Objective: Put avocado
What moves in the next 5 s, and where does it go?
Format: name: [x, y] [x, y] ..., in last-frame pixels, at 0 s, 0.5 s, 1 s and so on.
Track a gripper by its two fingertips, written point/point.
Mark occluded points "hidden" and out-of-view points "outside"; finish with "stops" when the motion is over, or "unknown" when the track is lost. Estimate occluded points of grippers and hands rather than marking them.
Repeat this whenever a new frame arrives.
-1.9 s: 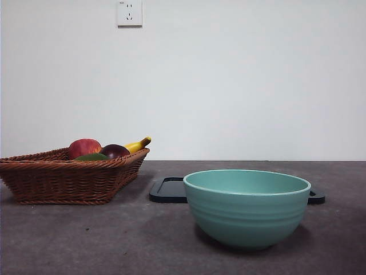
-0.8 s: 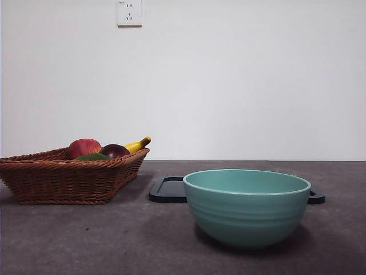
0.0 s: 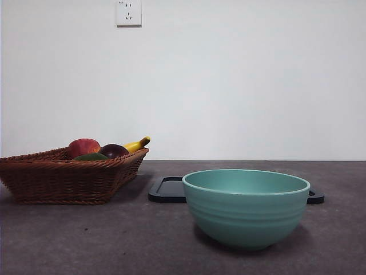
green avocado: [91, 166] [91, 166] [91, 166] [91, 166] [91, 166] [91, 166] [83, 164] [165, 121] [222, 134] [233, 191] [233, 203]
left gripper: outside outside [71, 38]/[76, 34] [14, 66]/[75, 36] [65, 144]/[108, 139] [71, 171]/[112, 167] [69, 173]/[98, 173] [145, 133]/[187, 133] [200, 147]/[248, 151] [208, 194]/[264, 196] [210, 143]/[274, 129]

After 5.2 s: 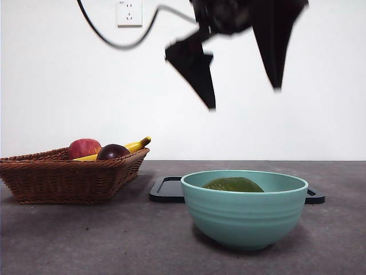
green avocado: [232, 203] [232, 203] [232, 203] [232, 203] [233, 203] [239, 194] [232, 161] [220, 164] [224, 167] stops
teal bowl: [245, 209] [245, 209] [245, 209] [245, 209] [246, 208] [250, 200] [237, 164] [225, 167] [229, 171] stops
left gripper: [212, 109]/[277, 89] outside [51, 14]/[55, 11] outside outside outside outside outside outside outside outside
right gripper: outside outside [333, 44]/[356, 56] [269, 120]/[334, 149] [277, 194]/[324, 200] [287, 197]/[294, 190] [271, 161]/[277, 157] [253, 164]/[257, 164] [256, 168]/[261, 170] [257, 120]/[296, 122] [280, 21]/[329, 24]

